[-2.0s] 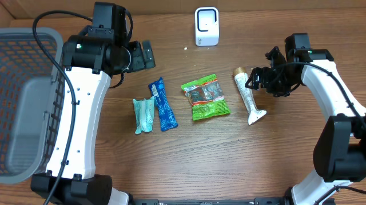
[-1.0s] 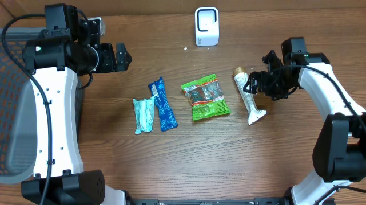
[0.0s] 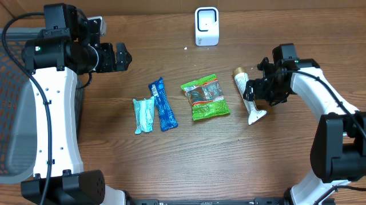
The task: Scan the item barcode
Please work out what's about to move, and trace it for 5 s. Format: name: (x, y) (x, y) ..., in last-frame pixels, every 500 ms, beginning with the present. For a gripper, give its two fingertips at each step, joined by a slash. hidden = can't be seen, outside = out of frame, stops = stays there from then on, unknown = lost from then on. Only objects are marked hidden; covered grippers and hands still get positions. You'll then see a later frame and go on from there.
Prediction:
white tube with gold cap: (248, 96) (248, 96) (249, 94) (246, 91) (246, 72) (236, 61) (227, 57) (225, 57) hidden (224, 9) (222, 16)
robot's right gripper: (244, 97)/(265, 99) (245, 103)/(264, 103) (246, 103)/(249, 103) (244, 97)/(246, 97) (246, 86)/(248, 85) (235, 71)/(237, 71) (219, 71)/(222, 70) (227, 40)/(230, 40) (227, 16)/(230, 15) (226, 18)/(228, 18) (226, 29)/(228, 29)

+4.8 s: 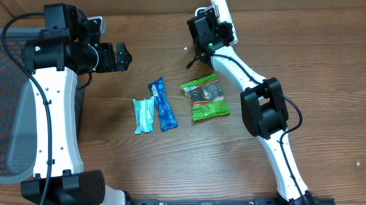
white tube with gold cap: (224, 15) (220, 17) (223, 17) (215, 24) (208, 44) (271, 41) (298, 69) (309, 79) (308, 76) (302, 74) (297, 72)
robot's right gripper: (229, 28)/(231, 27) (228, 29)/(229, 29) (230, 30)/(232, 29) (226, 31)/(227, 30) (200, 58)/(202, 56) (288, 48)/(291, 49) (305, 87)/(307, 89) (297, 88)/(312, 101) (258, 58)/(274, 64) (225, 72)/(241, 74) (207, 95)/(225, 94)

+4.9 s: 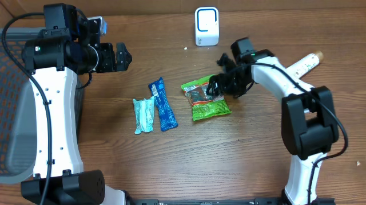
green snack bag: (206, 98) (206, 98) (207, 98) (213, 102) (218, 94) (220, 79) (222, 67) (224, 59) (242, 39) (245, 18) (228, 13)
robot's right gripper: (208, 93)/(226, 92) (206, 96)/(224, 91) (211, 97)/(221, 95) (219, 103)/(219, 103) (223, 92)/(223, 92) (223, 75)/(223, 75) (231, 59)/(231, 59) (231, 54)/(231, 54) (247, 45)/(247, 45) (240, 10)/(240, 10) (227, 12)/(227, 12)

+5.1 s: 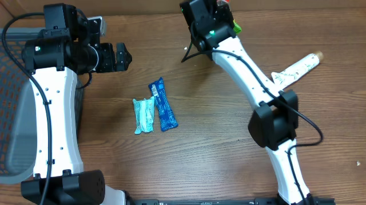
green snack bag: (225, 11) (226, 14) (225, 14) (225, 14) (226, 14) (225, 15) (222, 18) (212, 34) (256, 33) (310, 58) (323, 85)
robot's right gripper: (227, 12)/(227, 12) (227, 17)/(227, 17) (221, 20)/(221, 20) (222, 15)/(222, 15) (226, 12)/(226, 12) (225, 13)/(225, 13) (224, 18)/(224, 18) (211, 36)/(211, 36) (258, 25)/(258, 25) (330, 51)/(330, 51) (320, 68)/(332, 79)

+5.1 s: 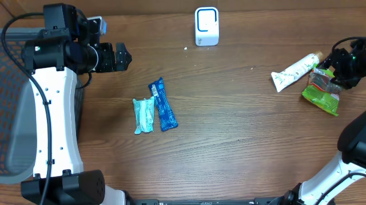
dark blue snack bar: (163, 105) (163, 105) (163, 105) (163, 105) (163, 105) (163, 105) (170, 105) (197, 86) (212, 58) (224, 50) (241, 45)
robot's right gripper: (317, 66)/(330, 79) (235, 48)/(256, 53) (175, 86)/(189, 83) (164, 98)/(176, 93) (162, 99)/(173, 96) (160, 99)/(168, 98) (165, 102)/(165, 102) (190, 81)/(190, 81) (217, 56)/(217, 56) (222, 49)/(222, 49) (237, 44)/(237, 44)

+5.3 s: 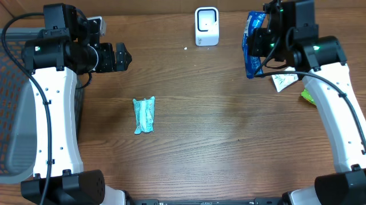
dark blue snack bar: (254, 45) (251, 47) (249, 48) hidden (246, 17) (236, 10) (215, 19) (217, 18) (218, 27) (249, 41) (290, 71)
robot's right gripper: (249, 40)/(249, 40) (248, 44)/(248, 44) (254, 34)/(254, 34) (268, 4)/(268, 4) (244, 13)/(244, 13) (234, 2)/(234, 2) (217, 17)/(217, 17) (219, 15)/(219, 15) (222, 16)/(222, 16) (222, 37)/(222, 37) (315, 62)/(316, 62)

